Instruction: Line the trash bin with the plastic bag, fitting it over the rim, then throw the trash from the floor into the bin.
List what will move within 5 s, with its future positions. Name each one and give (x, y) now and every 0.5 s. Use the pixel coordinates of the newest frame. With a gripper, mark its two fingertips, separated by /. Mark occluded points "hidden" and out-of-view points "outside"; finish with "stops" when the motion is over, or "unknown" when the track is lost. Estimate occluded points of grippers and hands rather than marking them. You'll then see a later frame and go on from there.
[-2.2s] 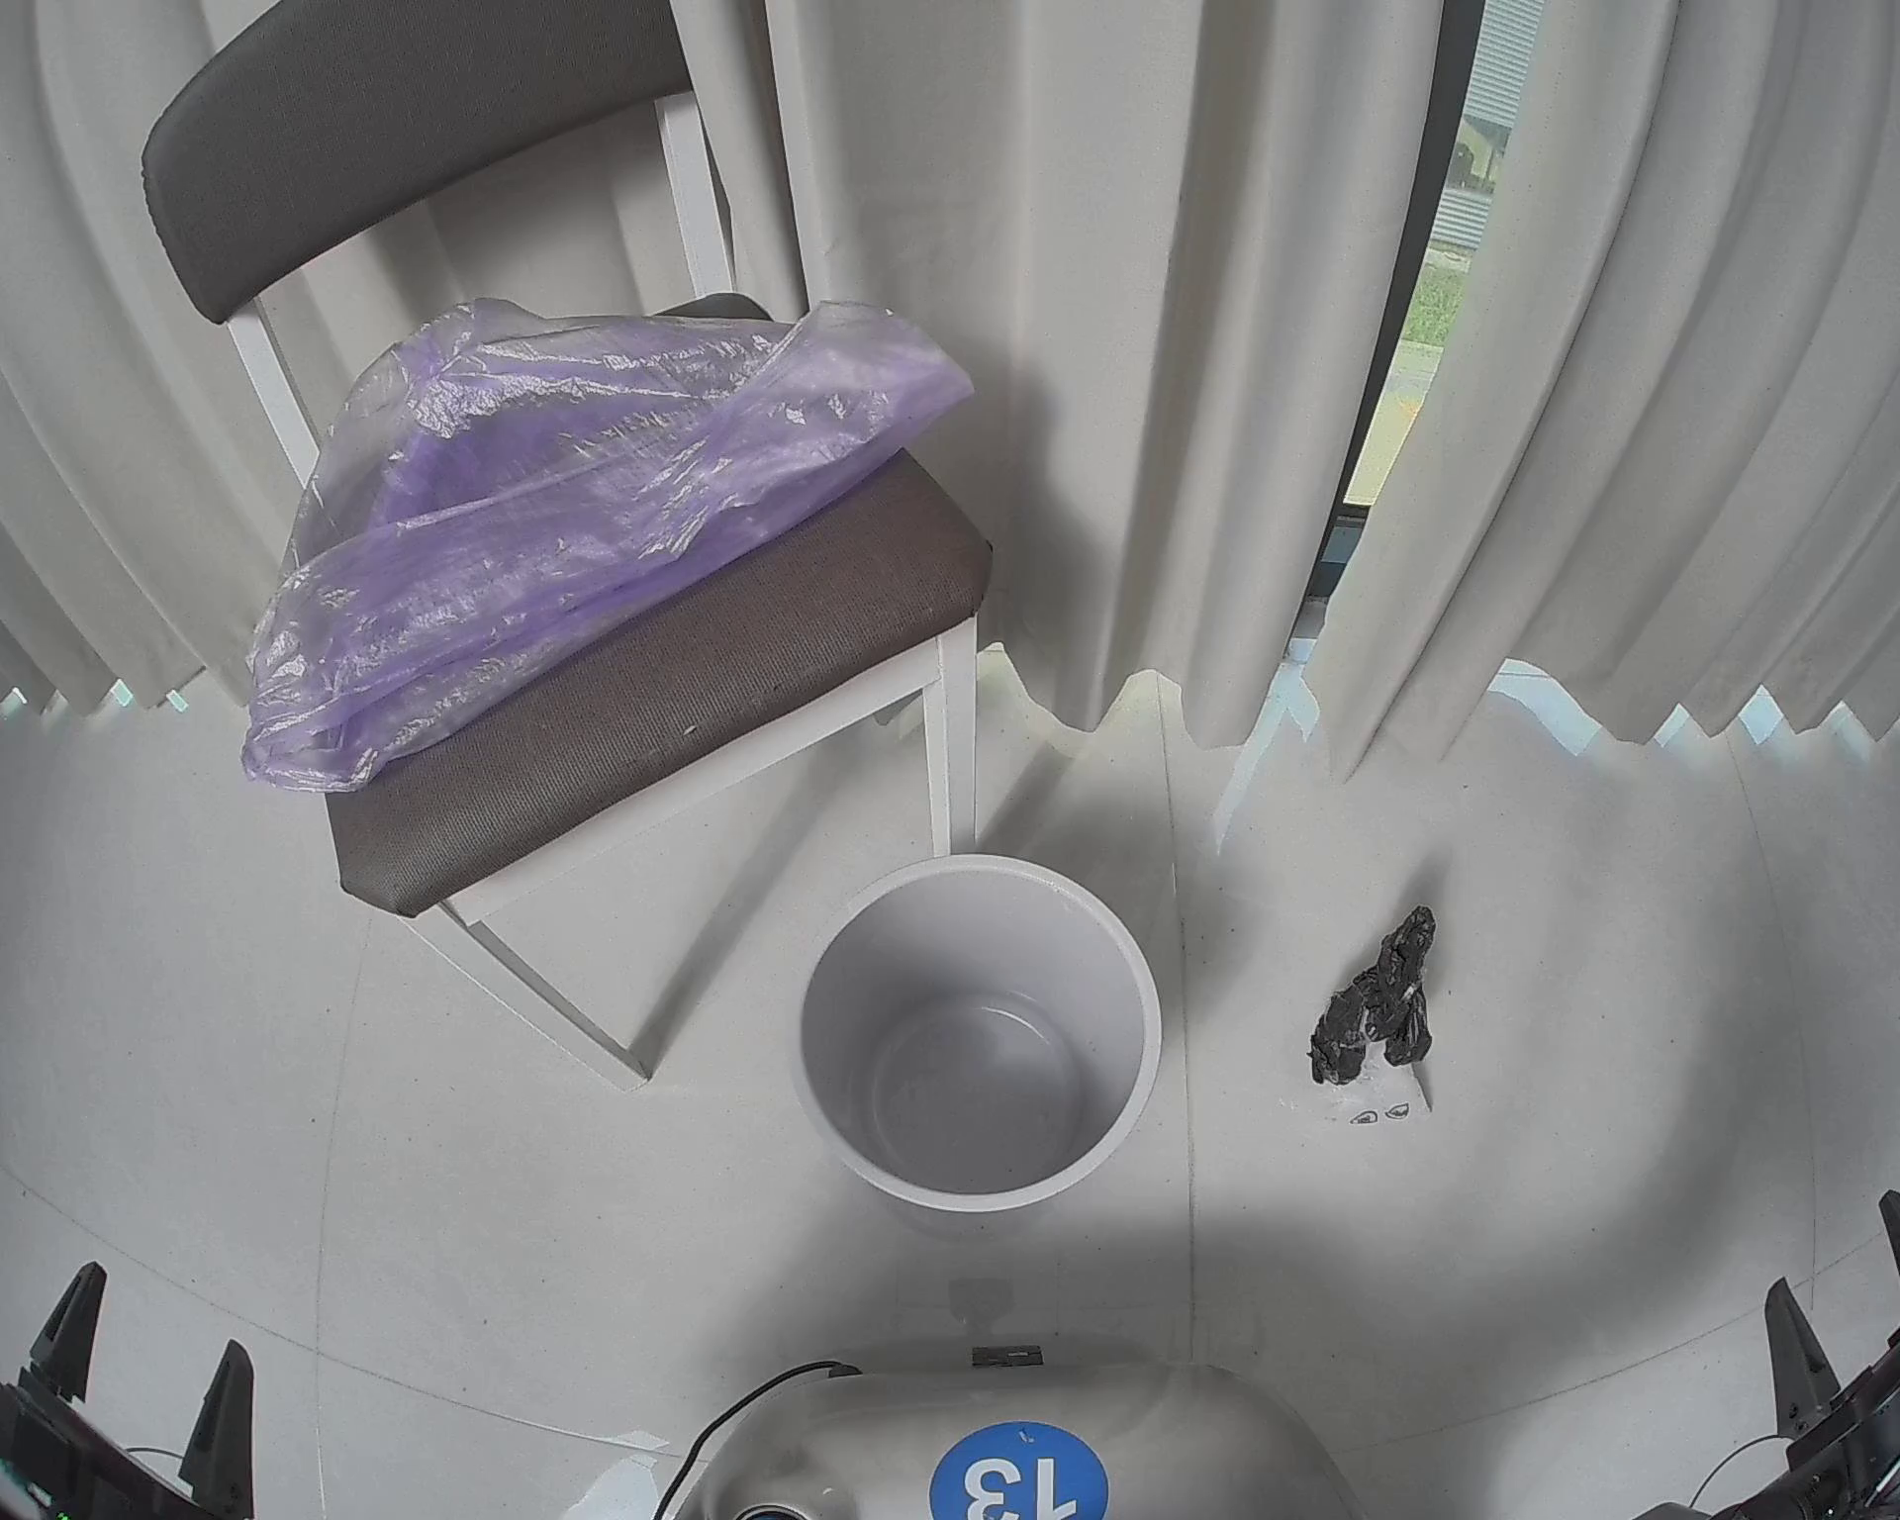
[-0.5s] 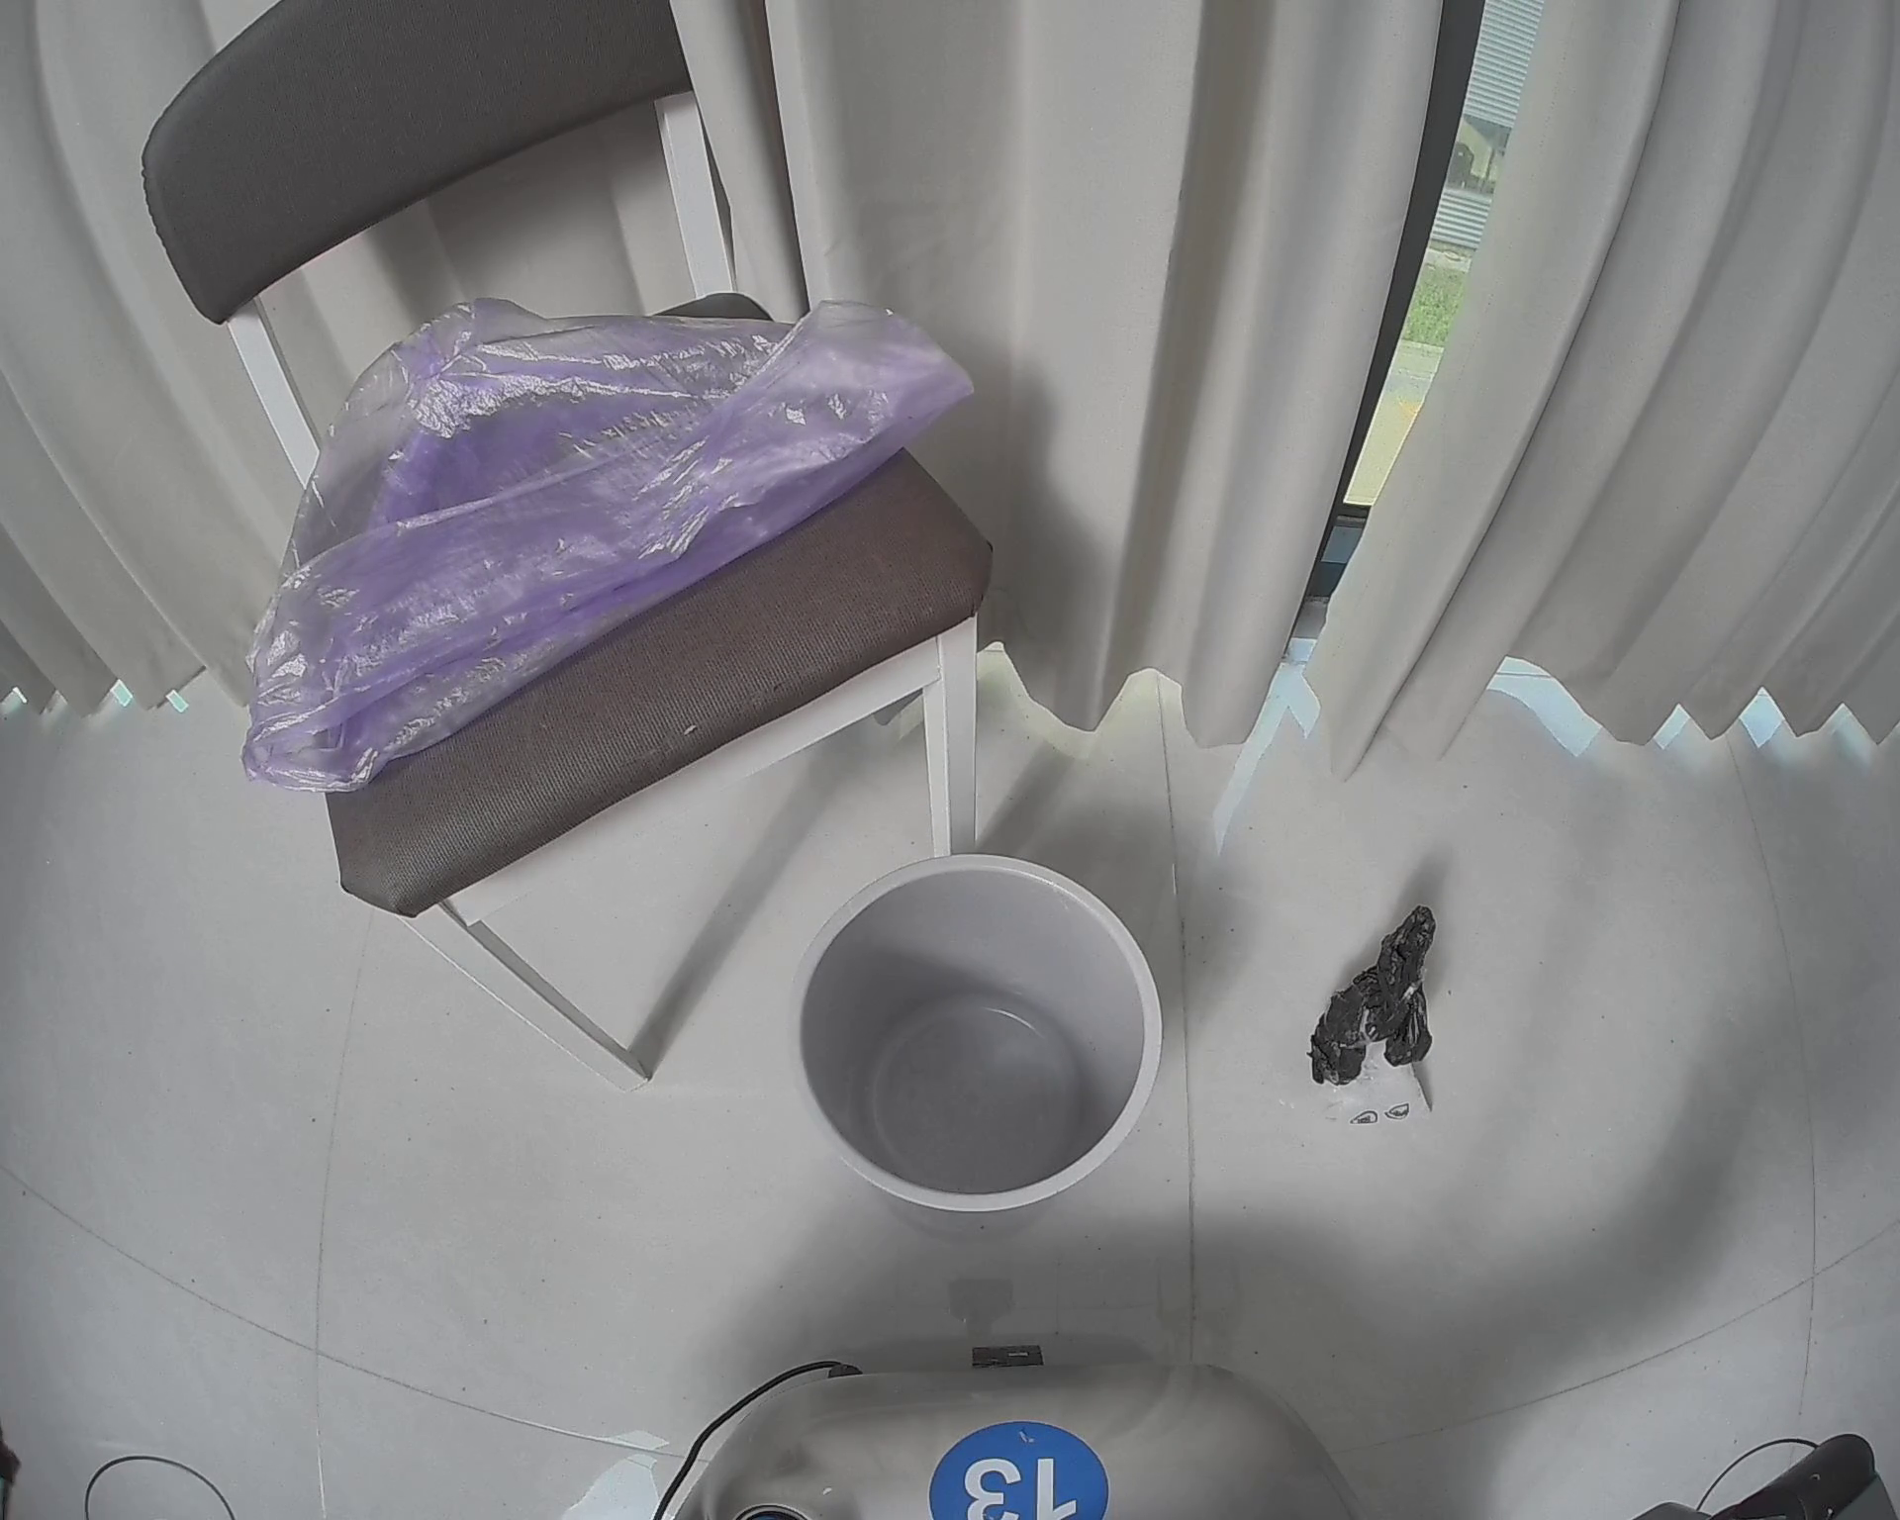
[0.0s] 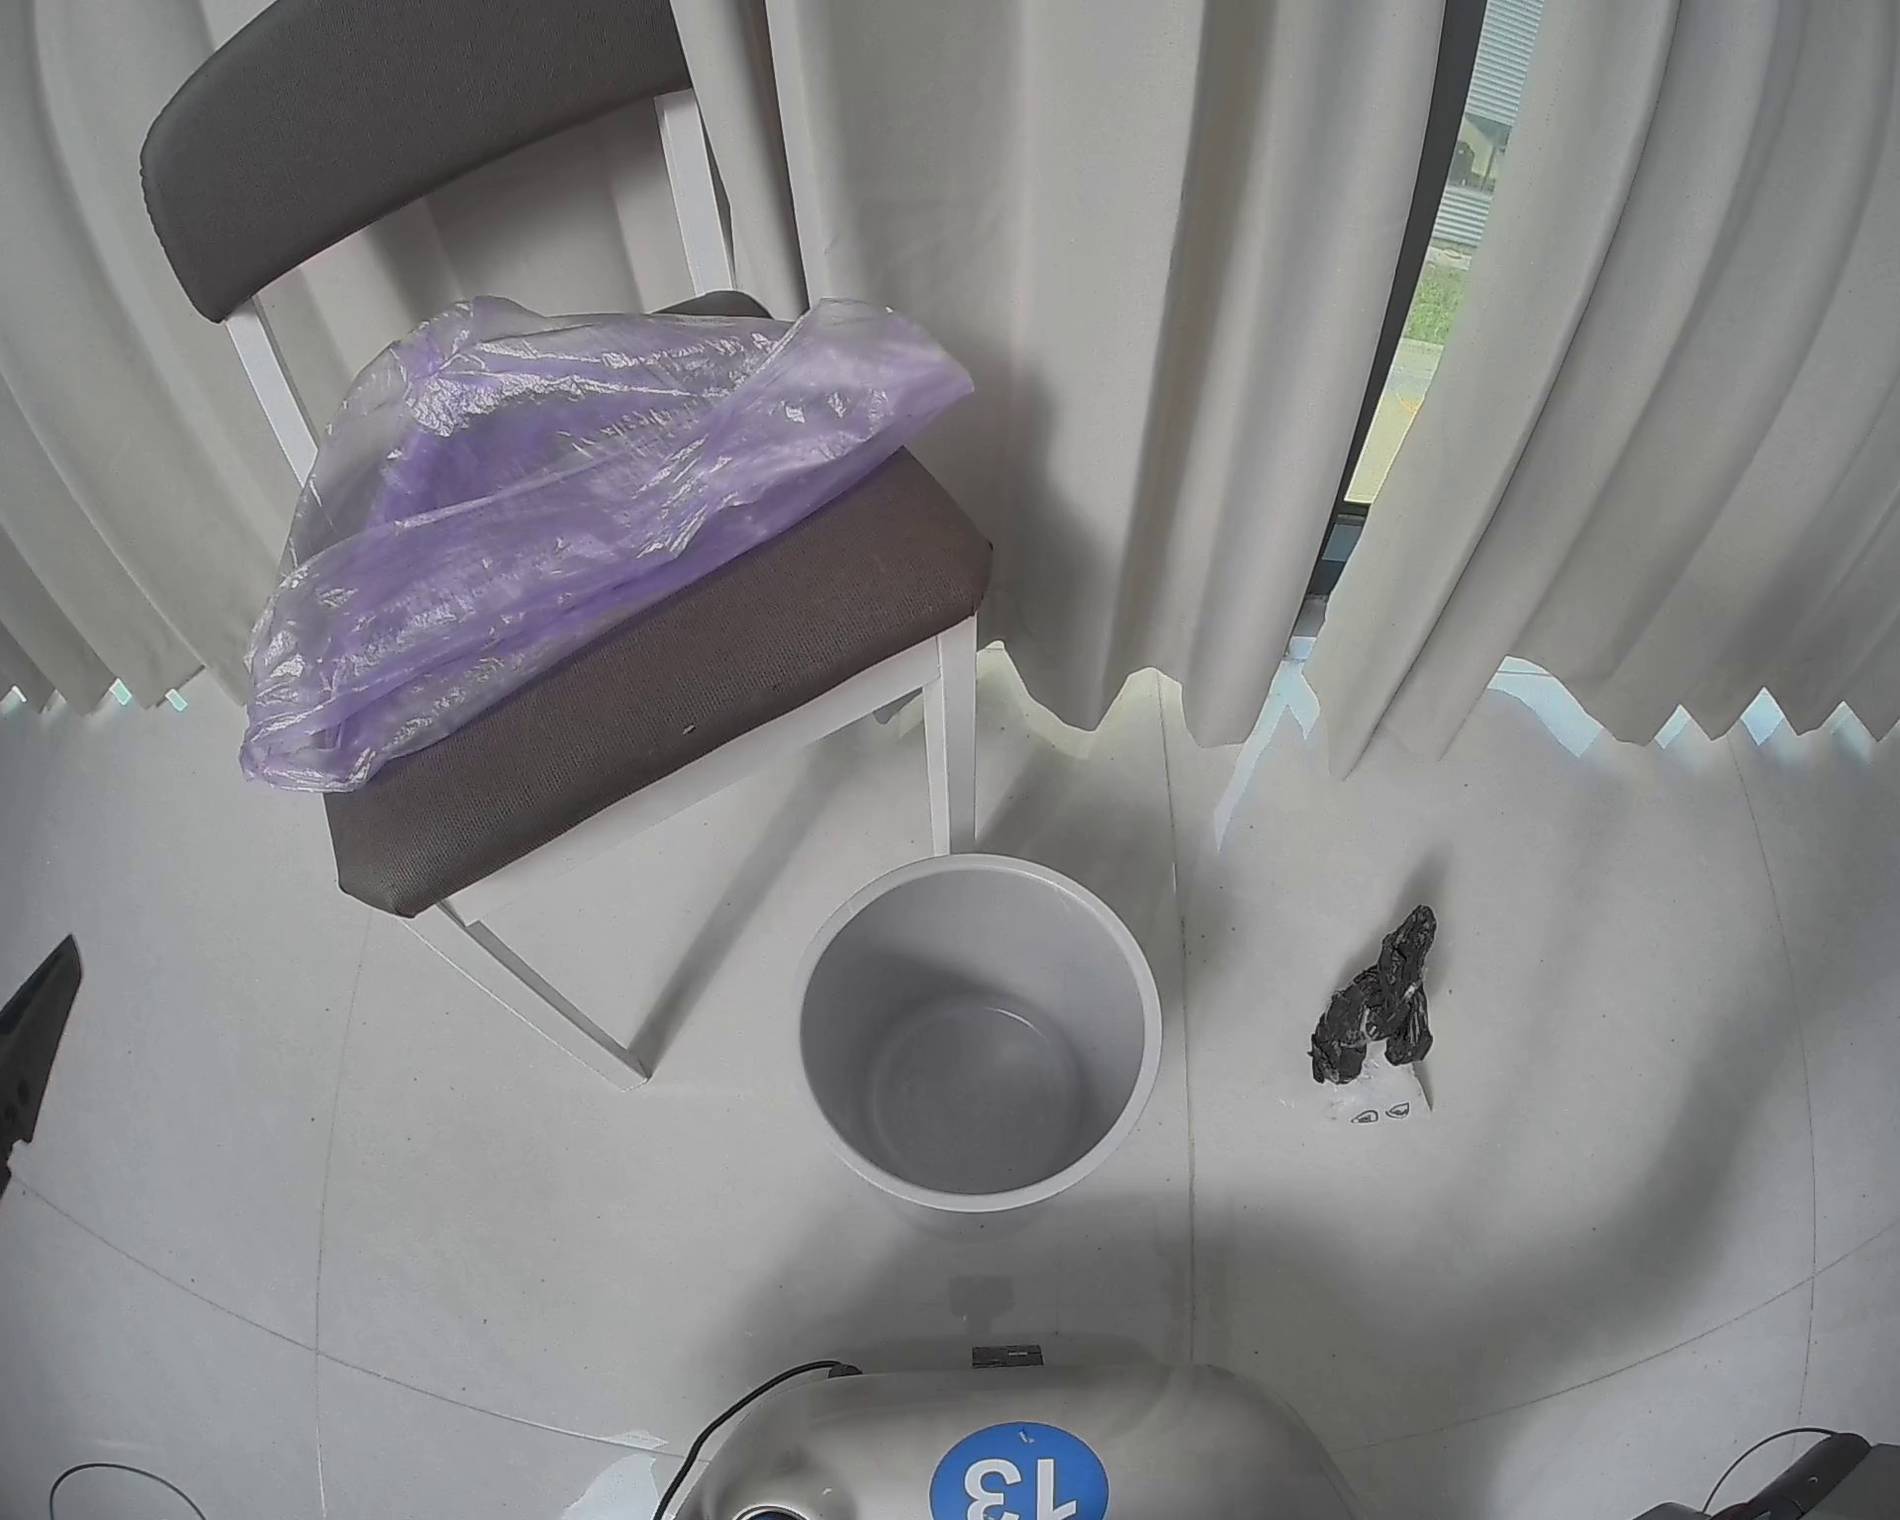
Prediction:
robot's left gripper: outside/(98, 956) (68, 806)/(208, 860) (151, 725)/(289, 766) (180, 710)/(315, 747) (168, 696)/(294, 751) (193, 612)/(320, 664) (198, 544)/(328, 593) (197, 538)/(328, 588) (258, 568)/(267, 571) (270, 577)/(277, 580) (255, 571)/(262, 574)
robot's right gripper: outside (1818, 597)/(1881, 633) (1793, 592)/(1859, 631) (1790, 576)/(1856, 626) (1793, 565)/(1860, 622) (1797, 553)/(1862, 612) (1801, 545)/(1865, 605) (1801, 546)/(1866, 606) (1801, 550)/(1866, 609) (1803, 546)/(1867, 605) (1863, 516)/outside

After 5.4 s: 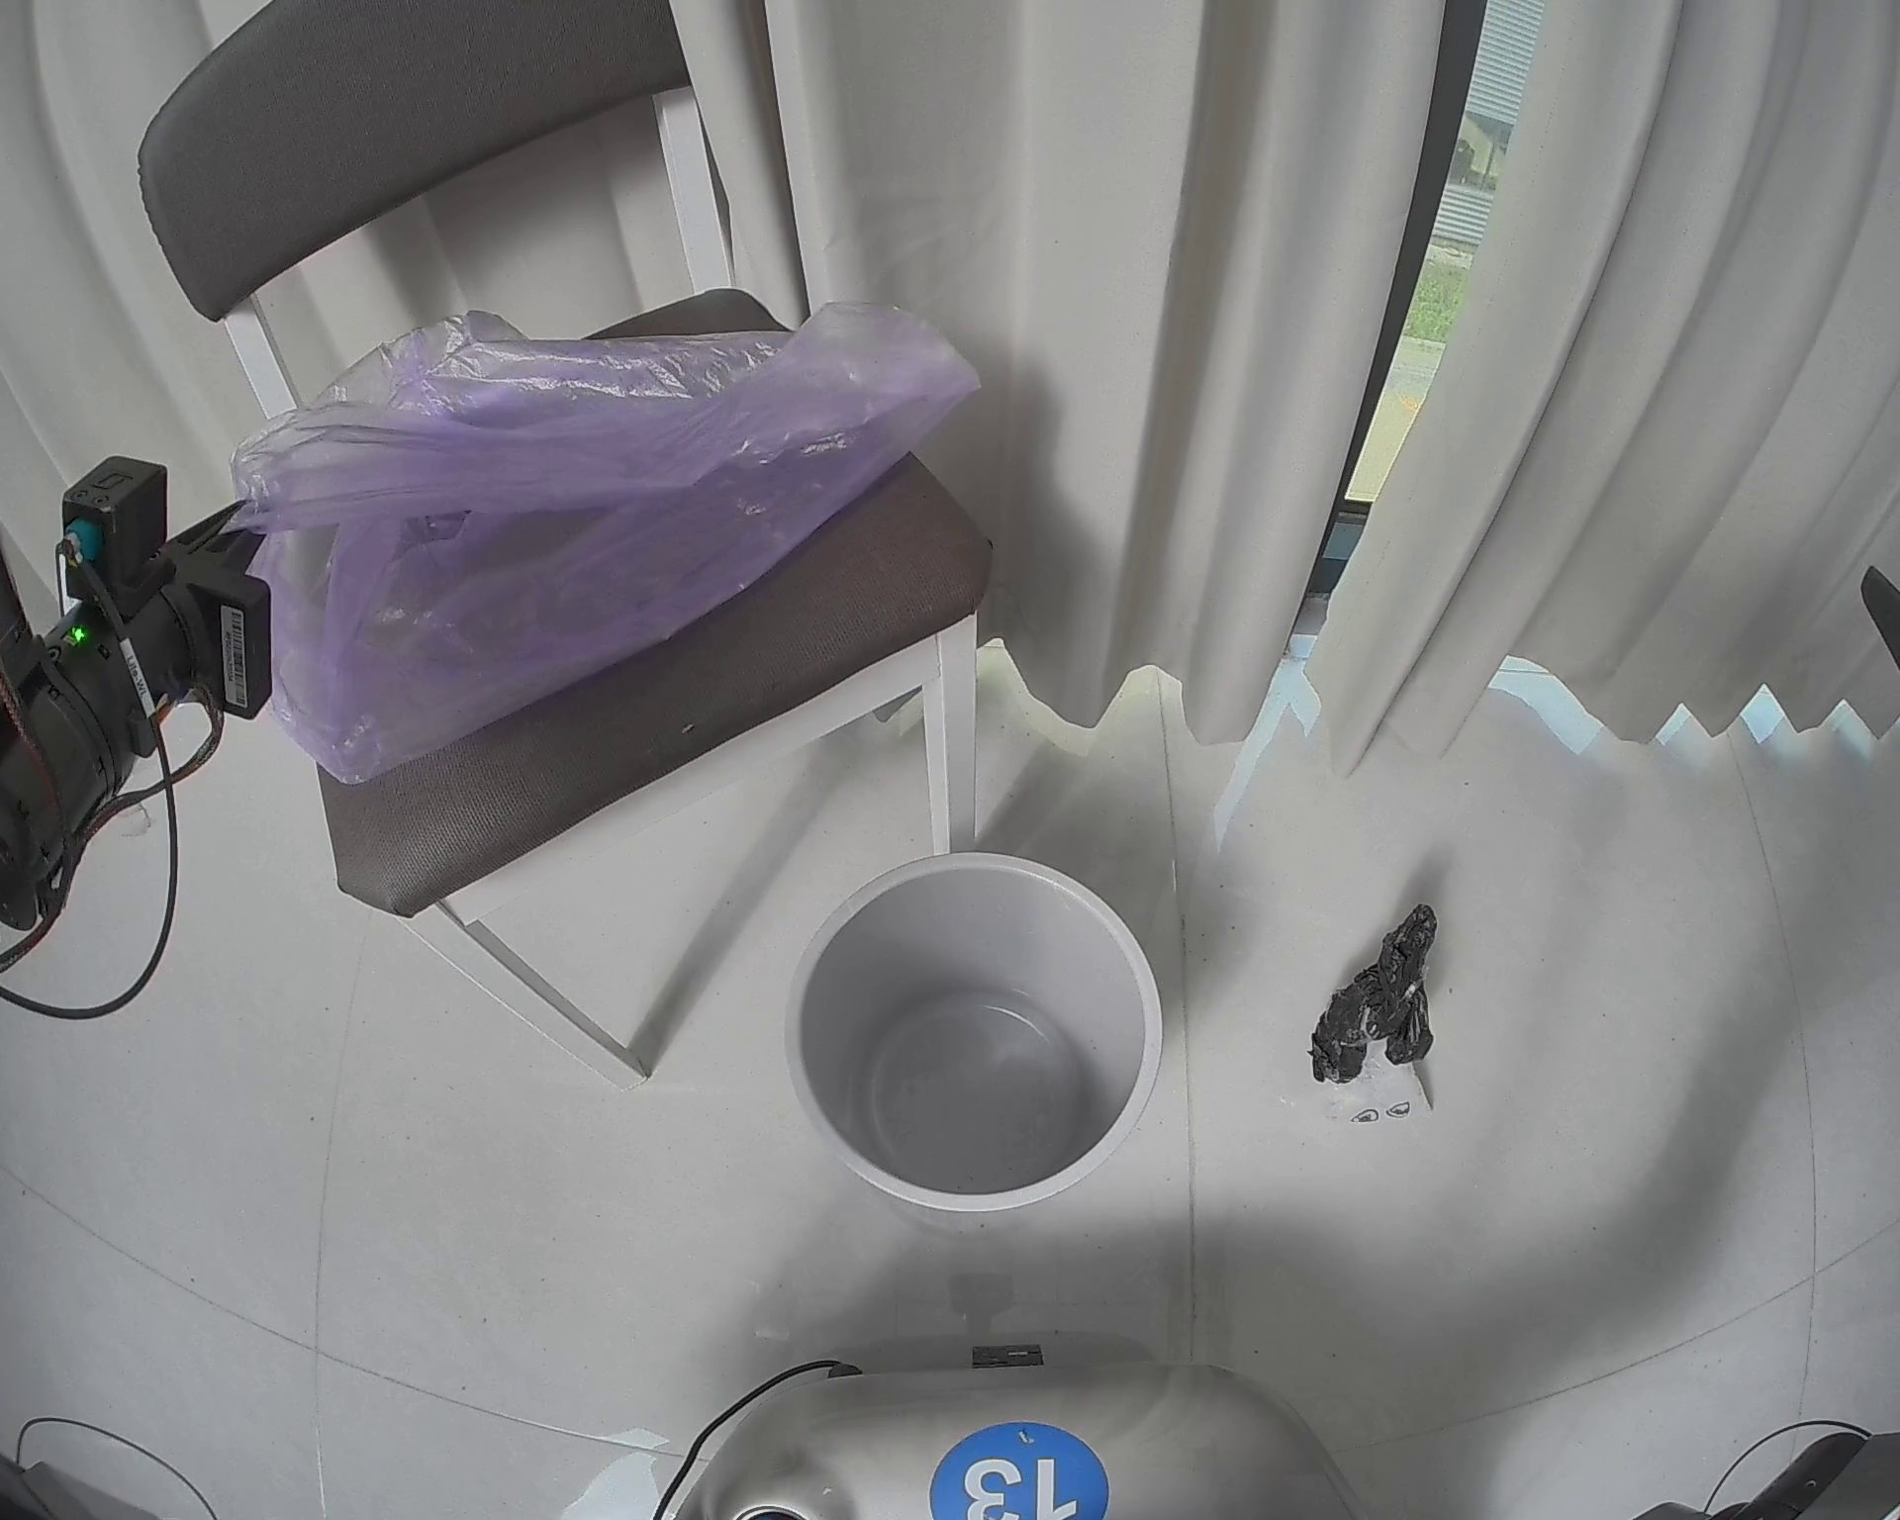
purple plastic bag: (564, 505) (601, 470) (639, 397) (695, 371) (773, 395) (838, 438) (825, 520) (788, 551) (751, 582) (754, 584) (769, 591)
robot's left gripper: (255, 517)/(263, 520) (328, 355)/(338, 356) (401, 179)/(412, 179) (497, 121)/(510, 119) (592, 44)/(607, 41) (599, 11)/(616, 7) outside outside outside outside outside
robot's right gripper: (1881, 588)/outside (1801, 550)/(1876, 564) (1601, 520)/(1700, 520) (1350, 620)/(1505, 602) (1156, 778)/(1326, 754) (1130, 804)/(1300, 791) (1157, 800)/(1319, 796) (1165, 794)/(1324, 797) (1162, 808)/(1318, 824) (1154, 886)/(1310, 877) (1090, 820)/(1252, 840)

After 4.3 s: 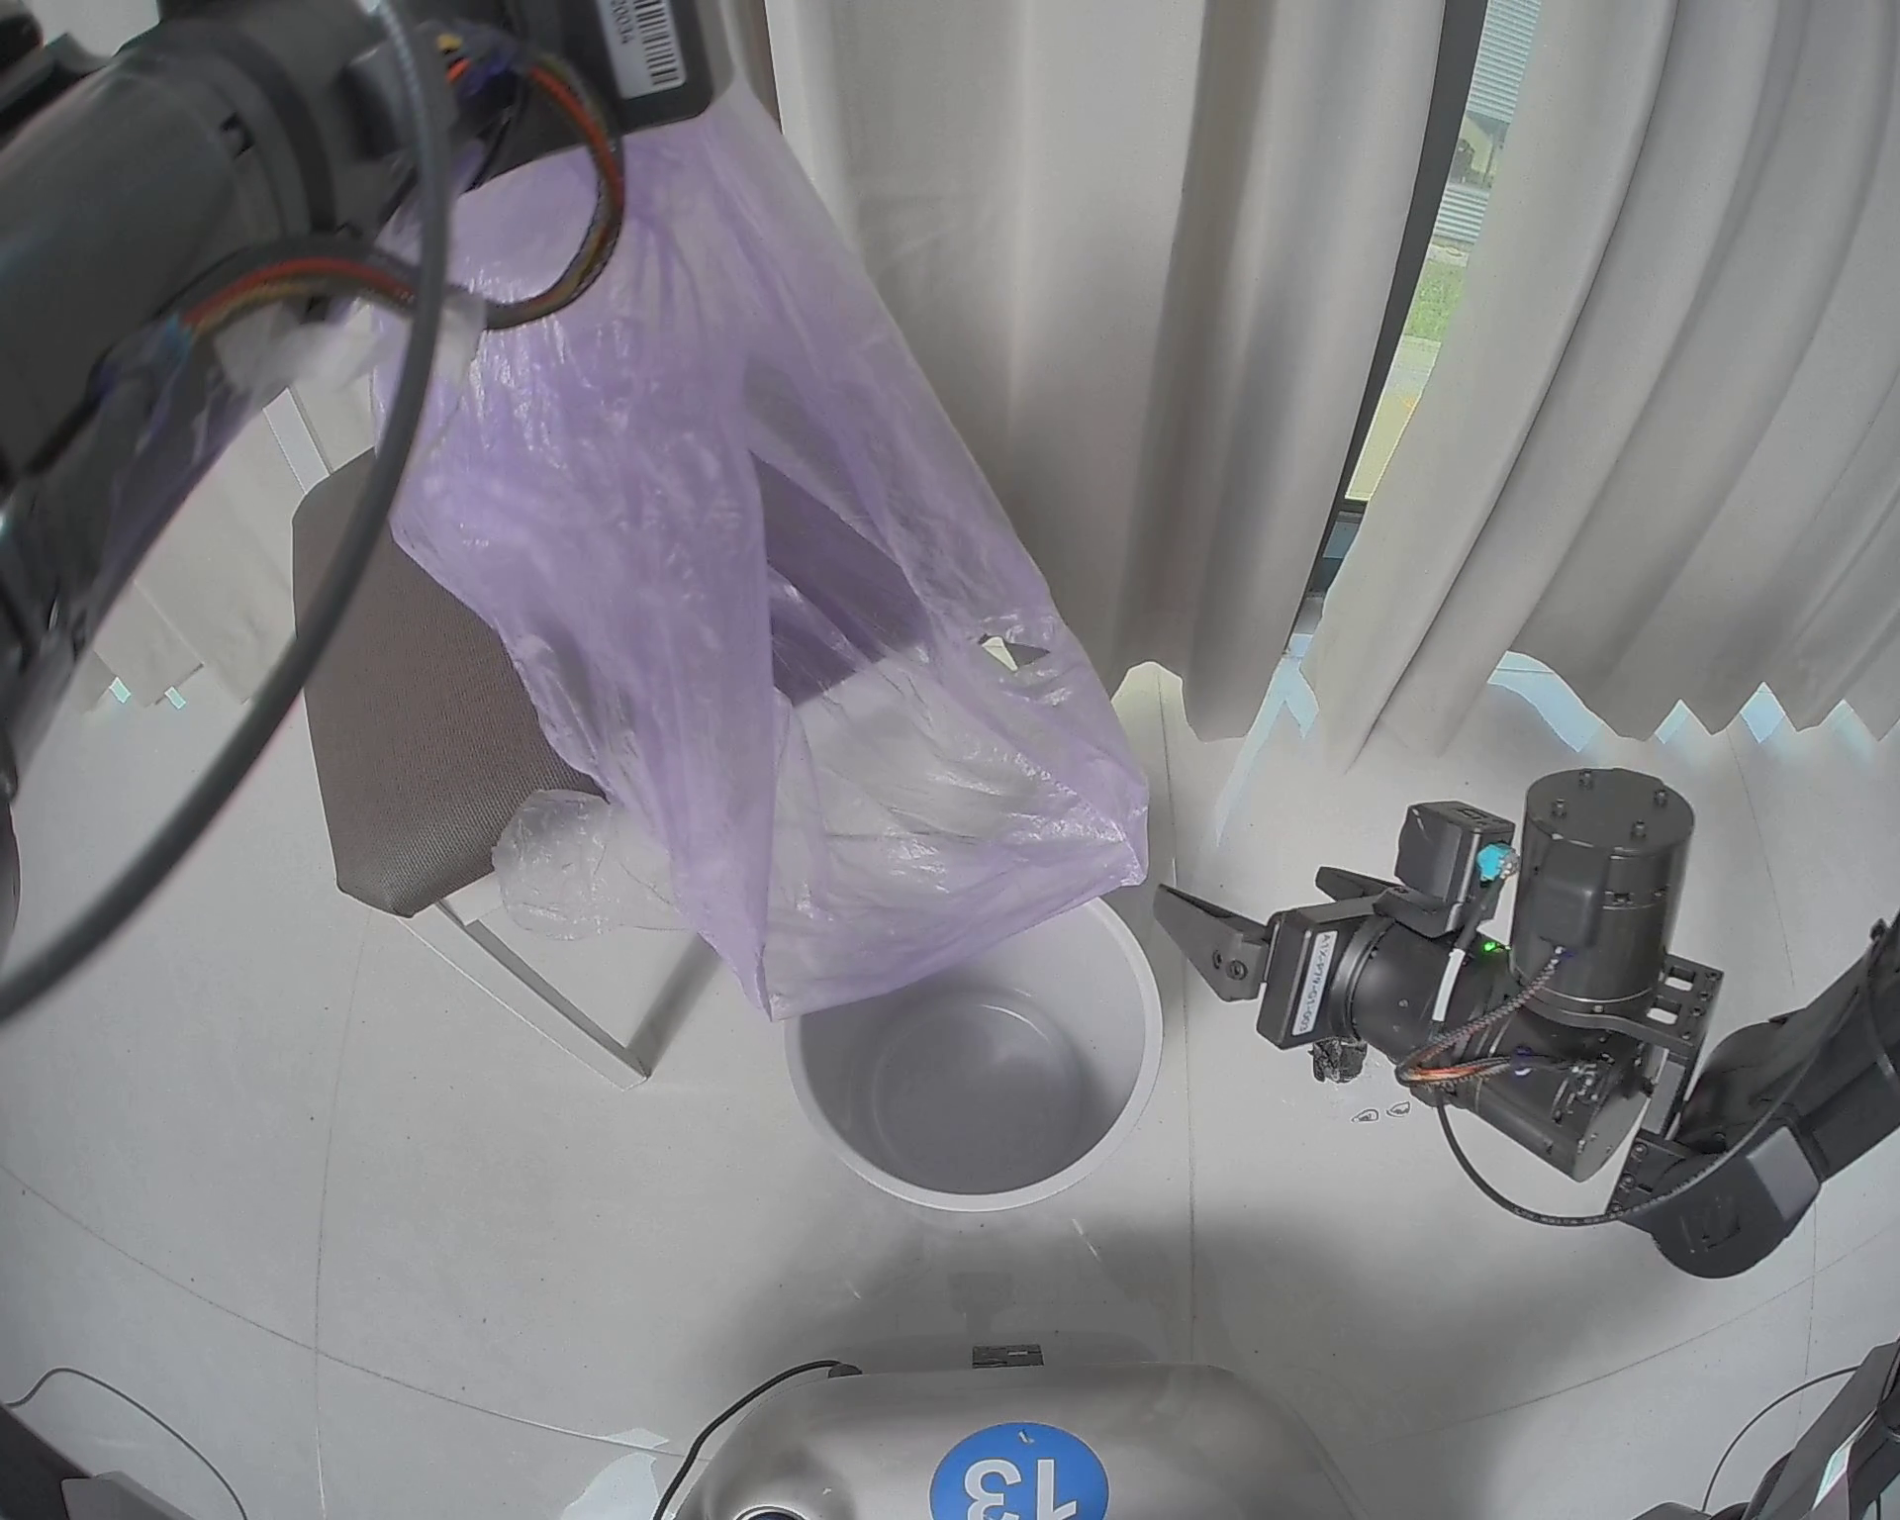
purple plastic bag: (748, 582) (763, 588) (776, 594) (789, 598) (802, 603) (845, 633) (888, 664) (931, 713) (972, 835) (1013, 957) (1066, 1035)
robot's left gripper: outside outside outside outside outside (655, 1)/outside (667, 63)/(685, 60) (690, 270)/(707, 272) (817, 545)/(830, 553) (706, 700)/(715, 706) (694, 890)/(704, 897)
robot's right gripper: (1168, 899)/(1323, 883) (1102, 870)/(1264, 869) (1070, 797)/(1230, 828) (1073, 811)/(1231, 842) (1101, 800)/(1252, 835) (1164, 810)/(1209, 820) (1233, 808)/(1241, 809) (1278, 881)/(1285, 880) (1358, 988)/(1364, 984) (1446, 1008)/(1452, 1002) (1513, 1014)/(1519, 1007)

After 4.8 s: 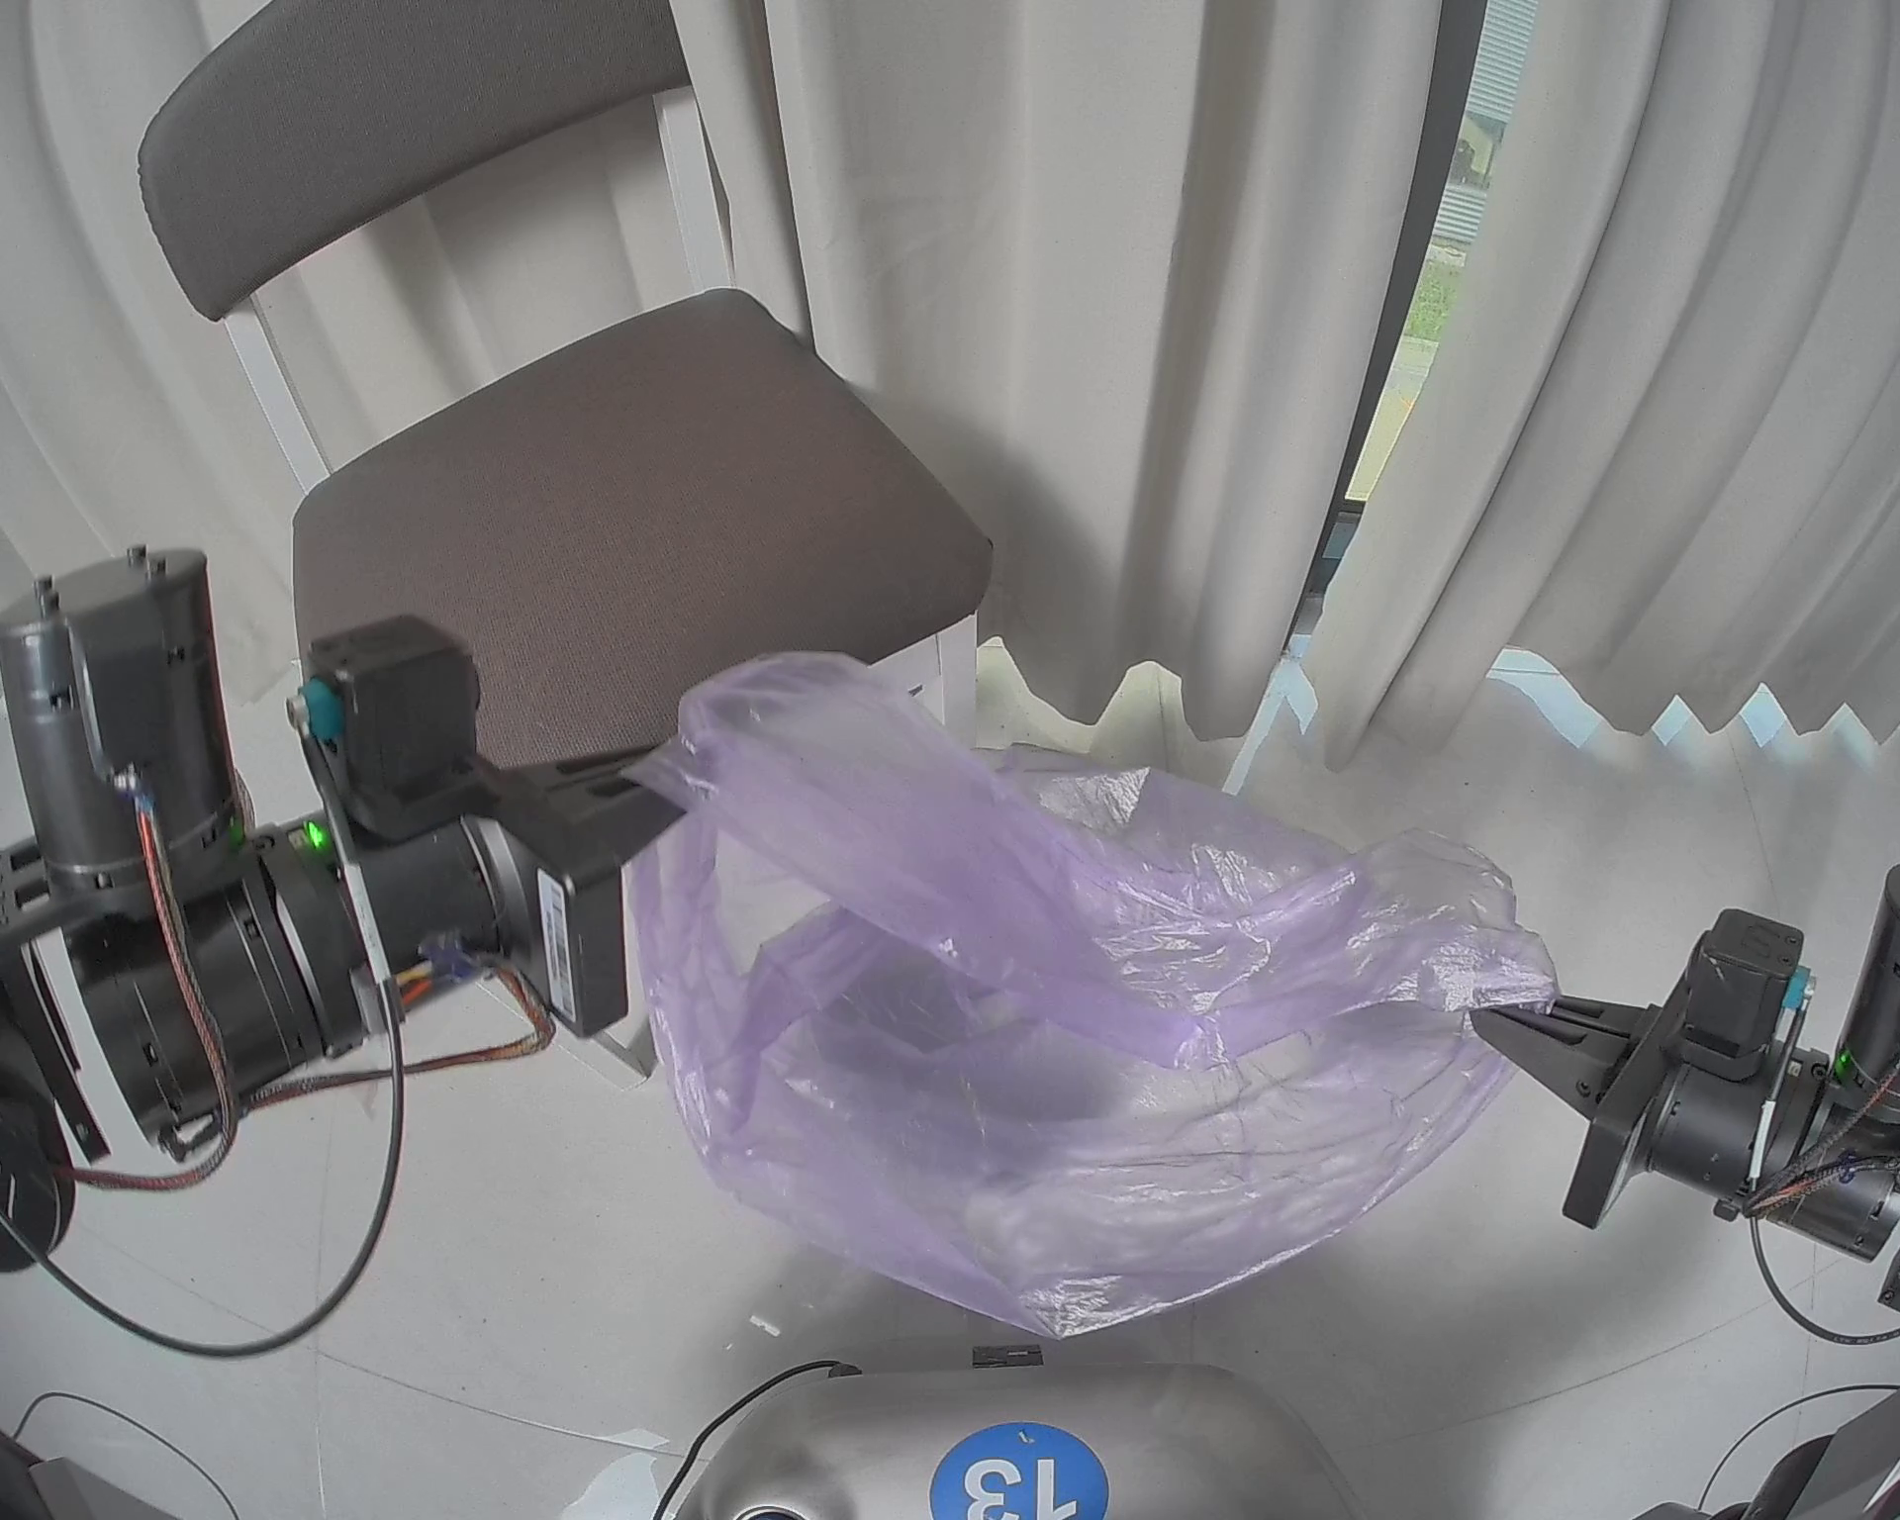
purple plastic bag: (1051, 1006) (1088, 1079) (1115, 1108) (1090, 1091) (1039, 1093) (1030, 1078) (1017, 1068) (1024, 1068) (1034, 1078) (1035, 1093) (1027, 1098)
robot's left gripper: (704, 810)/(713, 816) (724, 998)/(733, 1005) (941, 1008)/(951, 1012) (1041, 1080)/(1050, 1083) (1006, 1040)/(1014, 1041) (947, 1007)/(955, 1008) (847, 993)/(854, 993) (777, 1061)/(785, 1062) (727, 1104)/(735, 1106) (718, 1164)/(726, 1167) (756, 1145)/(764, 1147)
robot's right gripper: (1488, 1020)/(1494, 1014) (1507, 1034)/(1513, 1026) (1343, 1056)/(1350, 1048) (1131, 1017)/(1139, 1012) (1101, 1040)/(1109, 1037) (1115, 984)/(1123, 981) (1166, 902)/(1173, 901) (1279, 914)/(1286, 914) (1361, 962)/(1367, 961) (1372, 1002)/(1379, 999) (1332, 993)/(1338, 991)

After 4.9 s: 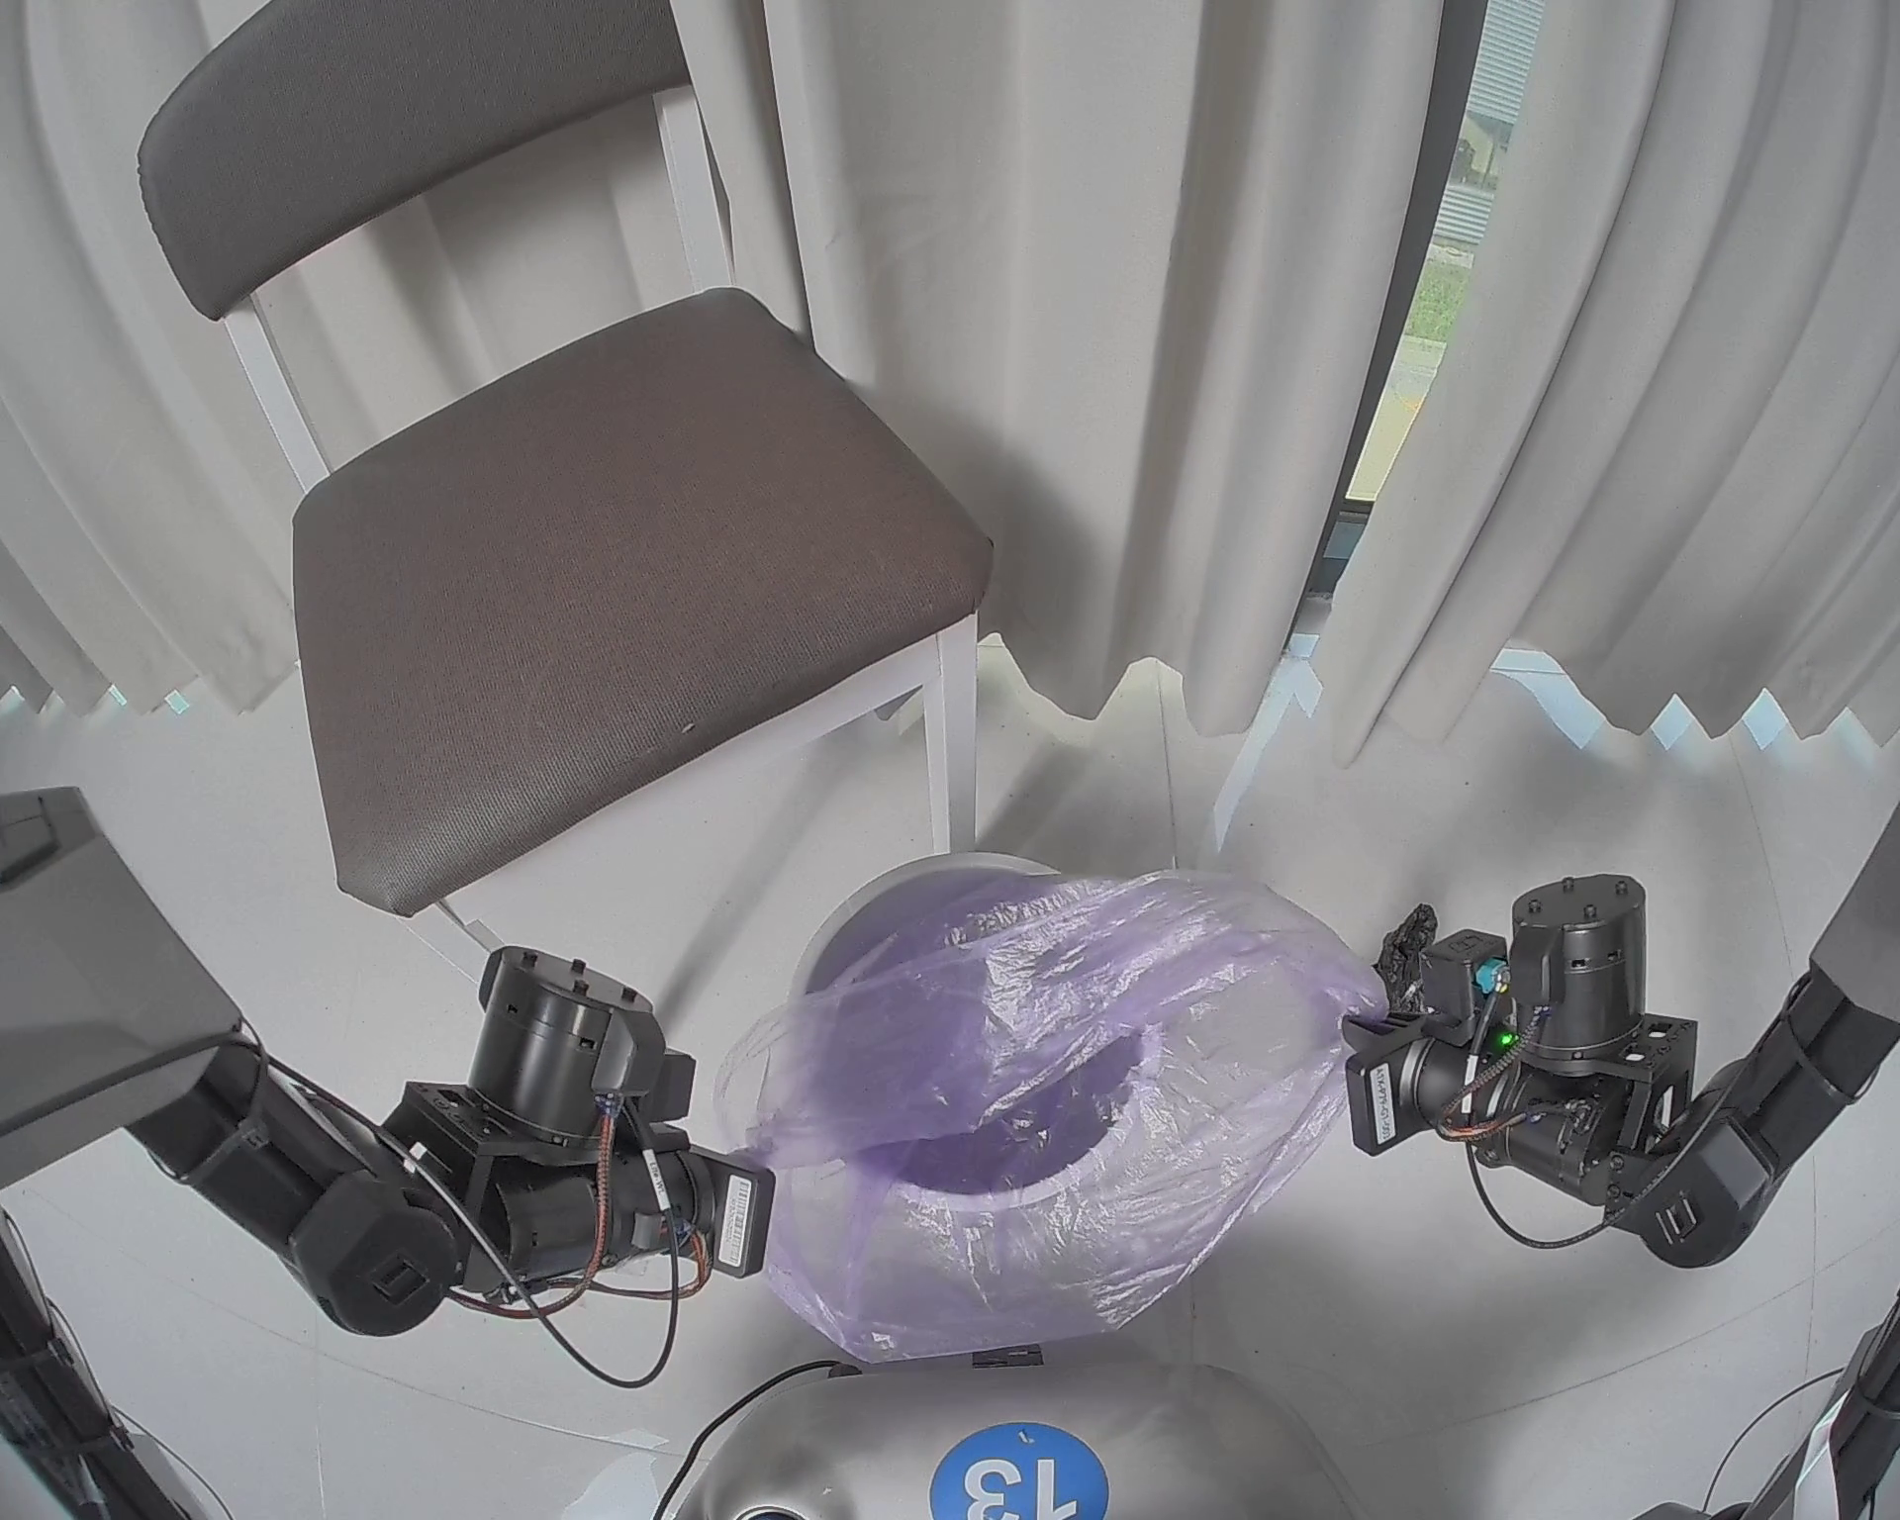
purple plastic bag: (1036, 1104) (992, 1073) (955, 1049) (950, 1055) (945, 1062) (984, 1056) (971, 1057) (921, 1067) (929, 1069) (971, 1054) (997, 1054)
robot's left gripper: (756, 1169)/(764, 1172) (703, 1052)/(710, 1053) (708, 1054)/(715, 1055) (738, 1080)/(746, 1082) (750, 1050)/(757, 1051) (760, 1005)/(767, 1006) (724, 1039)/(731, 1040) (735, 1033)/(742, 1035) (757, 1029)/(764, 1030) (799, 1030)/(806, 1031) (732, 1025)/(739, 1026)
robot's right gripper: (1345, 1023)/(1352, 1020) (1259, 932)/(1266, 930) (1116, 949)/(1123, 948) (983, 1064)/(990, 1063) (1045, 990)/(1052, 989) (1227, 963)/(1234, 961) (1160, 944)/(1167, 940) (934, 1015)/(941, 1009) (961, 971)/(968, 968) (1120, 932)/(1126, 929) (1274, 959)/(1280, 954)

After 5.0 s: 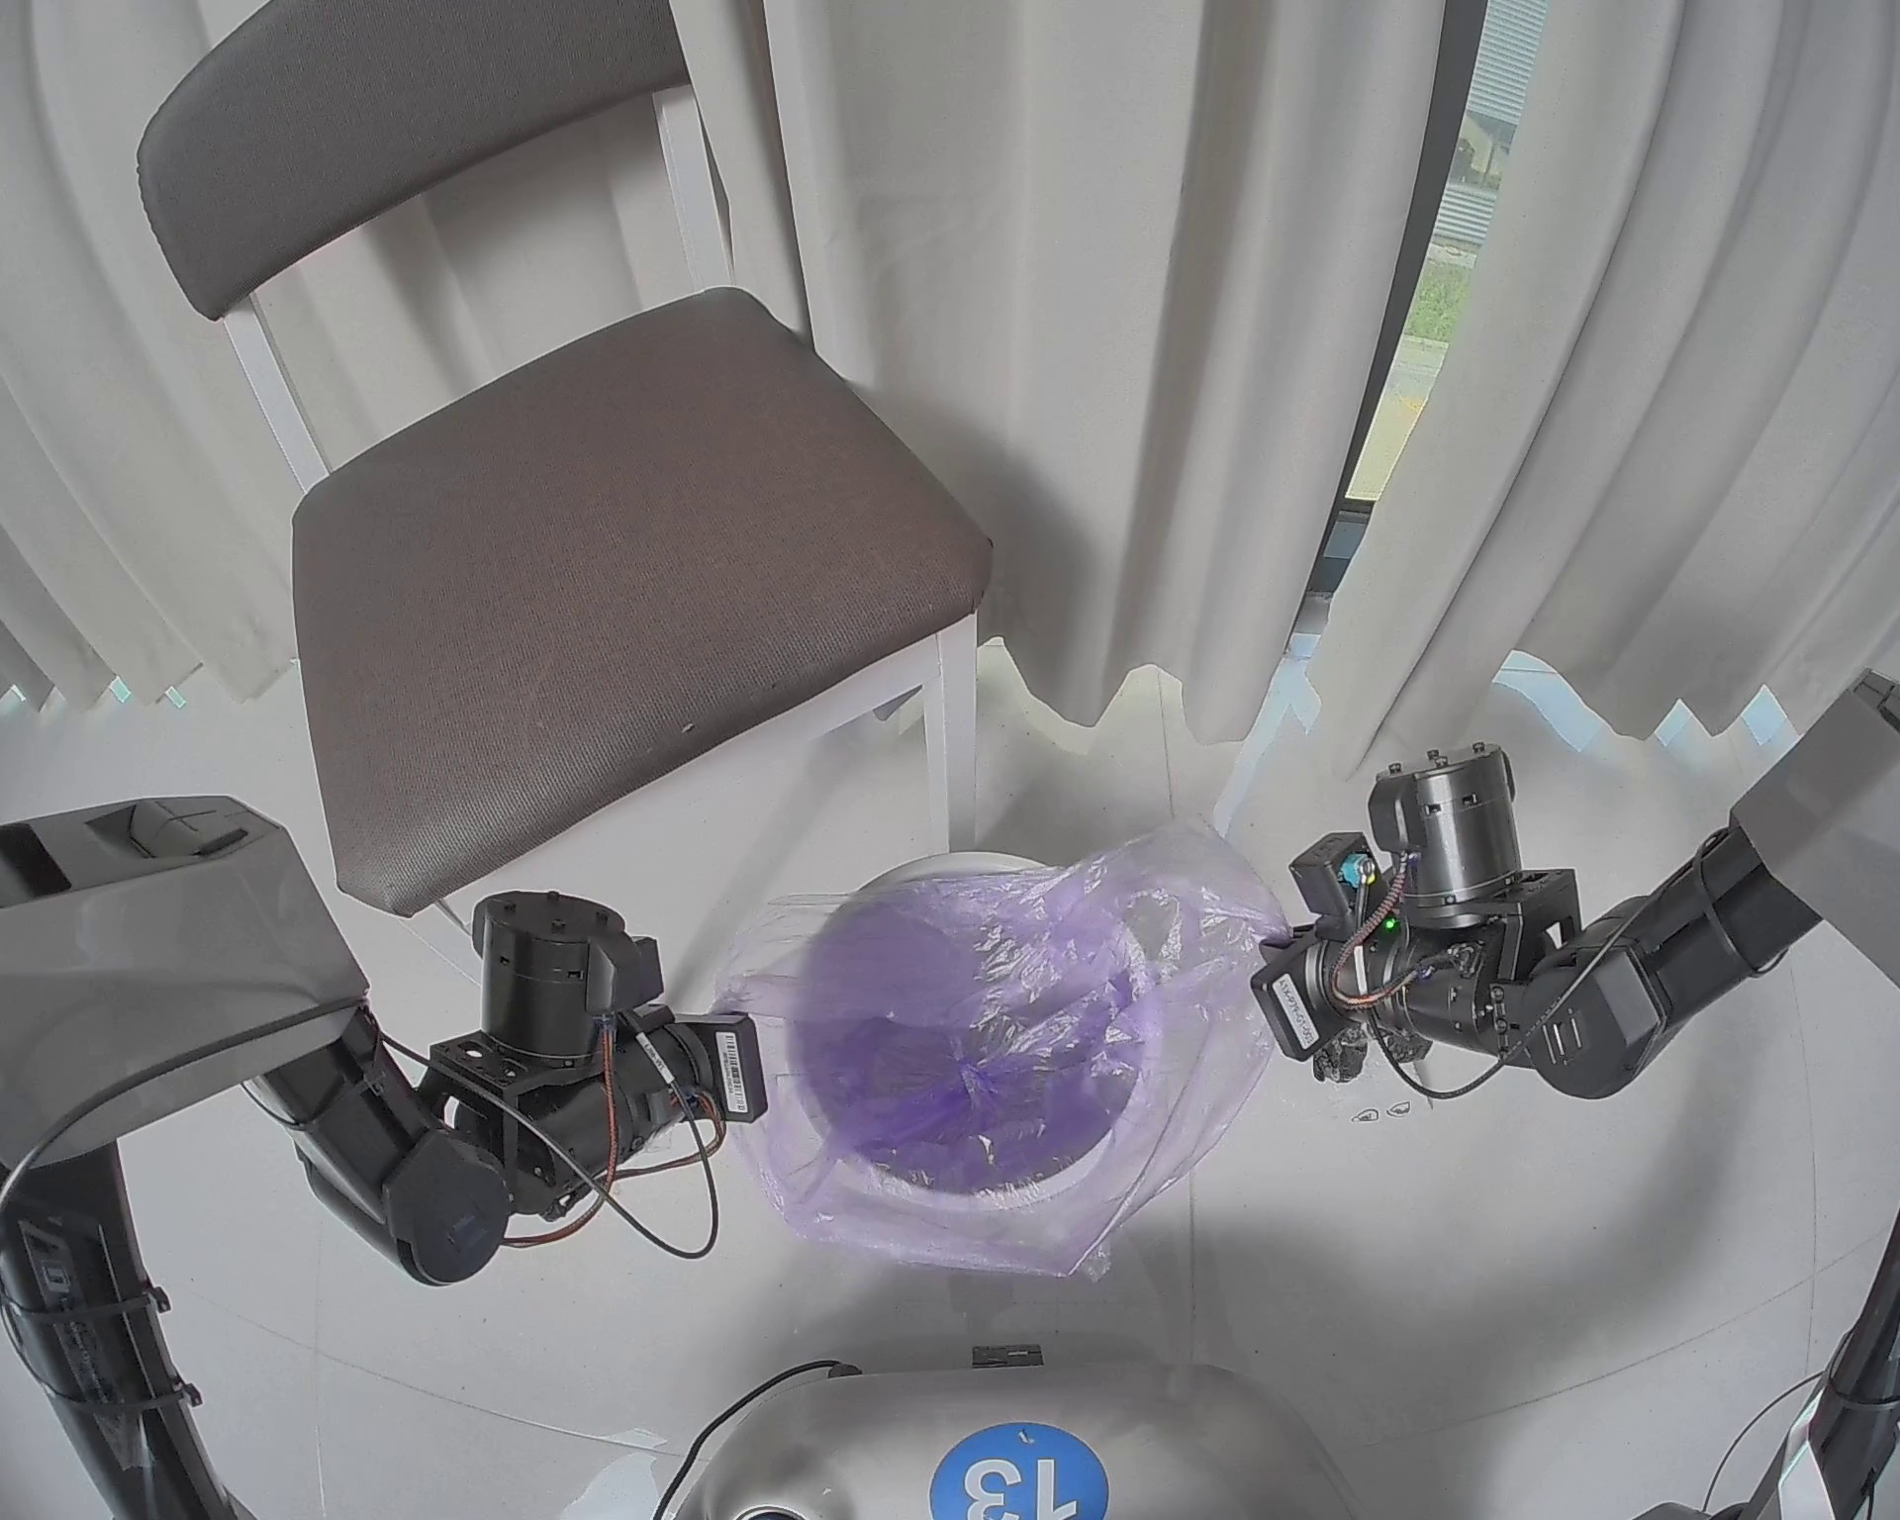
robot's left gripper: (732, 1025)/(739, 1026) (729, 964)/(736, 965) (756, 964)/(762, 964) (738, 945)/(744, 944) (741, 965)/(747, 964) (741, 968)/(747, 967) (726, 972)/(733, 971) (654, 990)/(785, 996) (623, 990)/(754, 1015) stops
robot's right gripper: (1274, 959)/(1280, 954) (1213, 978)/(1219, 973) (1222, 1002)/(1228, 999) (1227, 994)/(1233, 991) (1211, 1028)/(1250, 1004) (1206, 1036)/(1324, 937) (1066, 1056)/(1154, 905) (959, 1100)/(1021, 948) (921, 1080)/(983, 939) (960, 952)/(964, 946) (980, 800)/(984, 794)

